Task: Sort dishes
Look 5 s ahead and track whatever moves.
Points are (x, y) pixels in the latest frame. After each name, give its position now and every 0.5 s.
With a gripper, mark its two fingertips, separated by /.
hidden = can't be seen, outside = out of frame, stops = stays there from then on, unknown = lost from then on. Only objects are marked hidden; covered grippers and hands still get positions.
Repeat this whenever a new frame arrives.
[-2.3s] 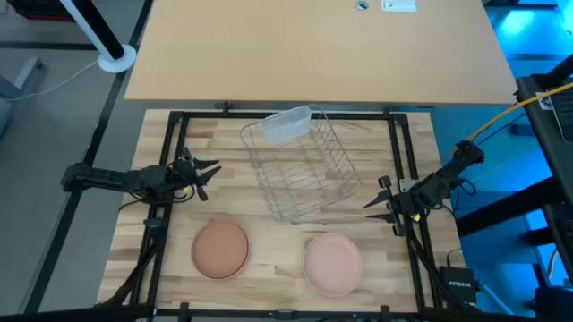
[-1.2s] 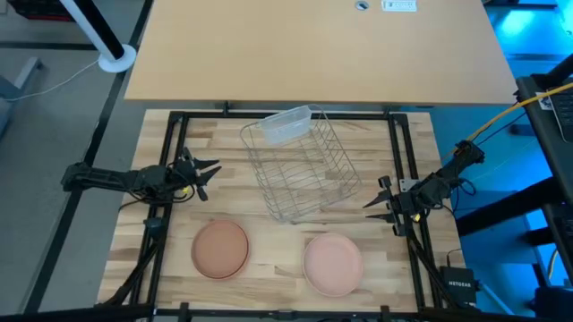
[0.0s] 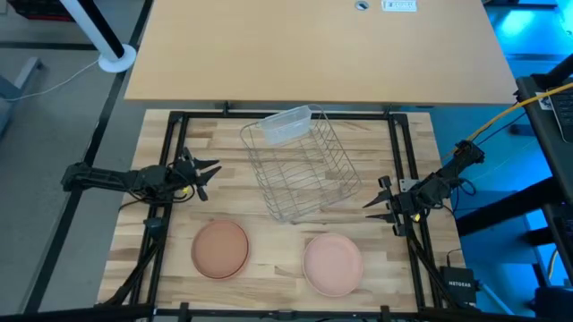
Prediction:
robot's left gripper: (220, 163)/(222, 167) (220, 163)/(222, 167) (216, 173)/(214, 177) (232, 204)/(230, 208) (233, 232)/(233, 237) (232, 227)/(233, 232) (223, 217)/(224, 222) (215, 218)/(216, 222) (216, 219)/(218, 224) (216, 220)/(216, 221) (222, 224)/(222, 224)

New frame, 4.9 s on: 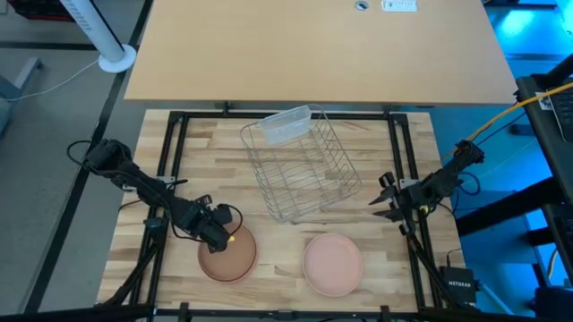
brown plate: (227, 251) (225, 250) (225, 250) (227, 250) (229, 249) (231, 248) (234, 249) (239, 253) (243, 258) (243, 266) (244, 267)
dark pink plate: (228, 253) (227, 251) (227, 251) (229, 252) (230, 251) (232, 250) (236, 251) (241, 255) (245, 260) (245, 268) (245, 269)
robot's left gripper: (221, 224)/(221, 224) (220, 220)/(220, 221) (220, 221)/(220, 222) (221, 222)/(222, 222) (222, 222)/(222, 222) (223, 219)/(223, 220) (228, 223)/(228, 223) (232, 227)/(232, 227) (236, 230)/(236, 230) (238, 238)/(238, 238) (239, 238)/(239, 239)
robot's right gripper: (373, 215)/(369, 206) (372, 209)/(369, 200) (372, 209)/(369, 200) (372, 205)/(369, 197) (371, 206)/(368, 197) (332, 229)/(332, 219) (294, 259)/(291, 250) (284, 270)/(279, 263) (285, 272)/(280, 266) (279, 270)/(274, 264) (276, 269)/(271, 264)

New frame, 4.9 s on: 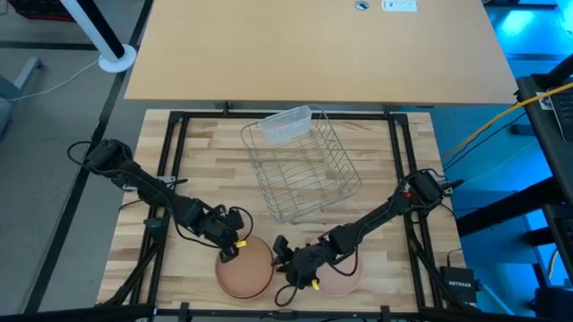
robot's left gripper: (238, 238)/(238, 238) (238, 239)/(238, 239) (239, 239)/(239, 239) (239, 239)/(239, 239) (239, 239)/(239, 239) (239, 239)/(239, 239) (242, 241)/(242, 241) (245, 244)/(245, 244) (245, 242)/(245, 244) (247, 233)/(250, 238) (242, 245)/(244, 248)

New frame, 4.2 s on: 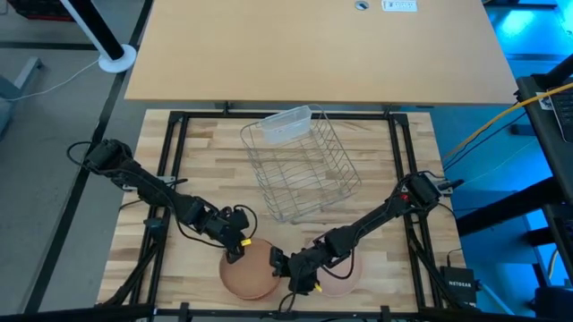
brown plate: (248, 267) (248, 267) (248, 267) (248, 267) (252, 266) (254, 275) (263, 287) (290, 235) (306, 192) (316, 181) (318, 185)
robot's left gripper: (245, 239)/(247, 243) (244, 239)/(247, 244) (242, 247)/(243, 247) (242, 245)/(242, 245) (242, 240)/(242, 240) (247, 252)/(247, 252) (259, 255)/(259, 255) (277, 206)/(277, 206) (283, 173)/(283, 173) (298, 171)/(298, 171) (306, 177)/(306, 177)
robot's right gripper: (274, 274)/(273, 274) (272, 268)/(272, 268) (273, 269)/(272, 268) (275, 272)/(269, 268) (283, 284)/(276, 280) (284, 269)/(279, 264) (297, 245)/(294, 238) (335, 181)/(340, 171) (373, 140)/(381, 128) (377, 122)/(385, 111) (368, 130)/(375, 119)

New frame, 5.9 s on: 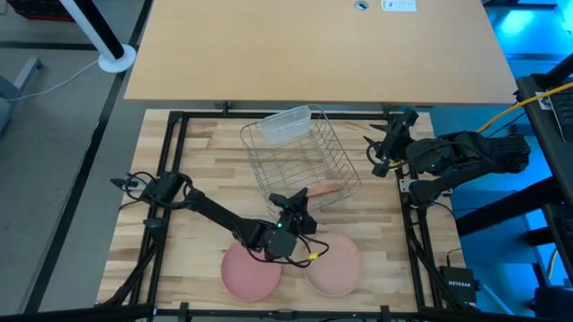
robot's left gripper: (308, 188)/(309, 189) (314, 192)/(315, 193) (307, 192)/(308, 194) (307, 193)/(308, 194) (307, 194)/(308, 195) (305, 194)/(306, 196) (303, 194)/(309, 200) (319, 188)/(324, 196) (320, 197)/(325, 206) (314, 214)/(320, 224) (270, 253)/(277, 264)
robot's right gripper: (364, 136)/(369, 126) (364, 137)/(369, 126) (363, 137)/(369, 126) (361, 142)/(366, 131) (358, 155)/(360, 144) (357, 160)/(359, 148) (357, 160)/(359, 148) (357, 160)/(359, 148) (357, 160)/(359, 148) (357, 161)/(359, 150) (357, 183)/(357, 171)

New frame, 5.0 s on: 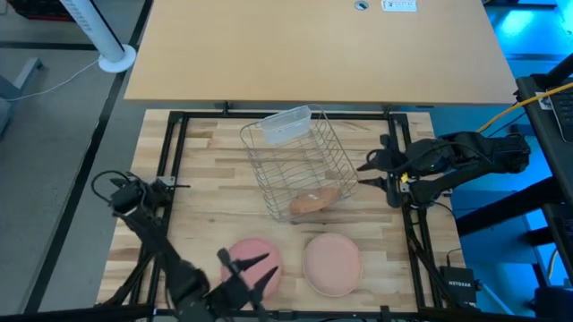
robot's left gripper: (270, 253)/(277, 264) (261, 260)/(264, 266) (231, 241)/(236, 248) (226, 236)/(231, 245) (229, 235)/(234, 244) (218, 222)/(223, 231) (235, 234)/(239, 241) (233, 242)/(237, 249) (231, 247)/(236, 253) (236, 250)/(236, 250) (249, 241)/(249, 241)
robot's right gripper: (357, 183)/(357, 171) (352, 208)/(348, 198) (340, 216)/(338, 206) (340, 216)/(338, 206) (340, 216)/(338, 206) (341, 217)/(338, 207) (341, 217)/(338, 207) (341, 217)/(338, 207) (341, 217)/(338, 207) (341, 217)/(339, 207) (351, 211)/(347, 200)

